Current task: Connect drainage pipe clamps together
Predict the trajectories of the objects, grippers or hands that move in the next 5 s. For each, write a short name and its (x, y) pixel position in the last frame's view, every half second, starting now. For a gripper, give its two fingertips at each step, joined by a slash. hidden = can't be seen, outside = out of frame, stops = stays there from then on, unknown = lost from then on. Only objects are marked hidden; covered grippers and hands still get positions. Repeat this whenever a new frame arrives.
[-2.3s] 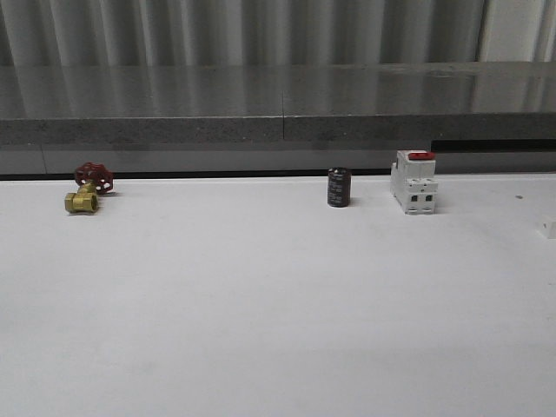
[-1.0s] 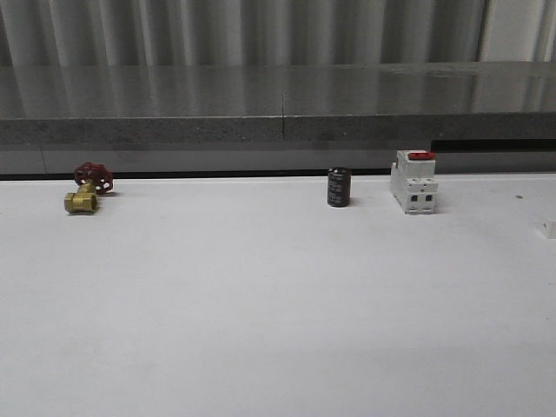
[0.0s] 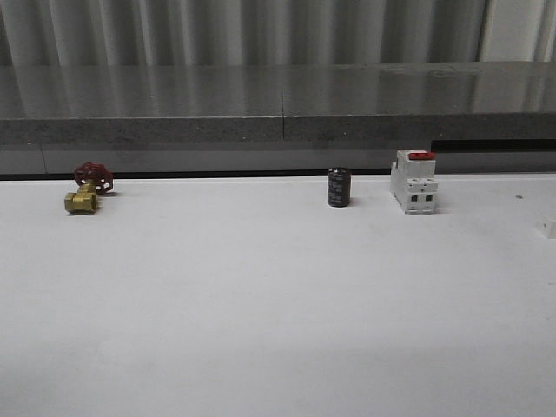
white half-ring pipe clamp: hidden hidden hidden hidden hidden hidden (121, 210) (179, 248) (179, 260) (180, 265) (180, 266)
robot's left gripper: outside outside outside outside outside outside (86, 220)/(101, 218) (146, 260)/(161, 258) (143, 269)/(165, 267) (133, 231)/(185, 229) outside/(4, 82)

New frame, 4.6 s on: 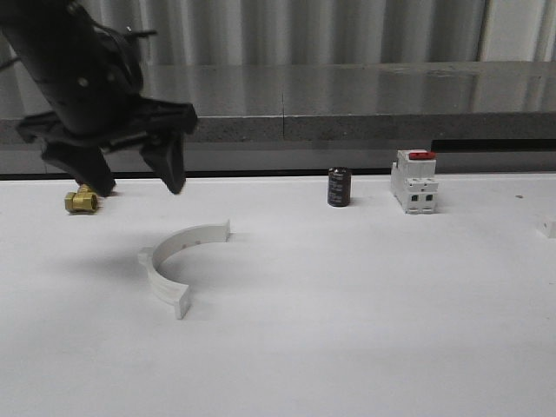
robot's left gripper: (118, 191)/(170, 188) outside outside outside outside stops

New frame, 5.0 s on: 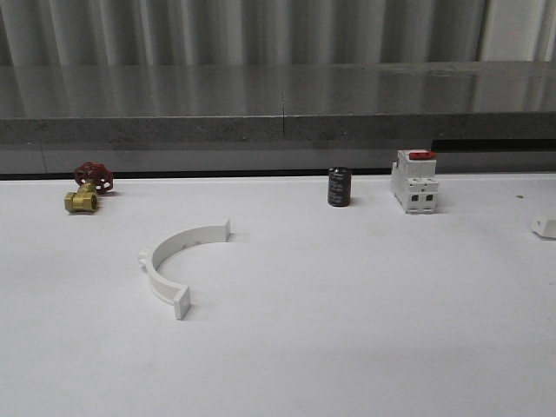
white half-ring pipe clamp: (547, 228) (547, 224) (544, 167) (411, 203) (296, 241) (278, 245) (261, 249) (257, 248) (254, 252) (250, 255) (248, 255)
robot's right gripper: outside outside outside (446, 194)/(469, 196) (318, 231)/(337, 233) (293, 237)/(311, 238) (284, 240)/(302, 241) (281, 241)/(300, 243) (277, 243)/(295, 246) (275, 249)/(293, 252) (272, 251)/(290, 254)

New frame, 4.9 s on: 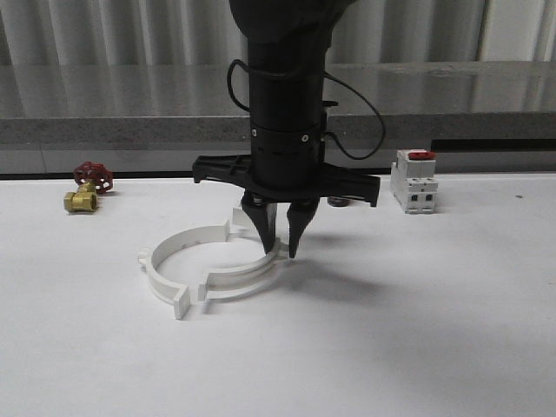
white half-ring pipe clamp: (248, 254) (247, 259) (244, 264) stops
robot's right gripper: (274, 249)/(292, 252) (271, 259)/(289, 262) (268, 263)/(286, 266) (266, 263)/(284, 266) (253, 271)/(295, 280) (253, 184)/(297, 190) (353, 58)/(405, 53) outside outside outside outside

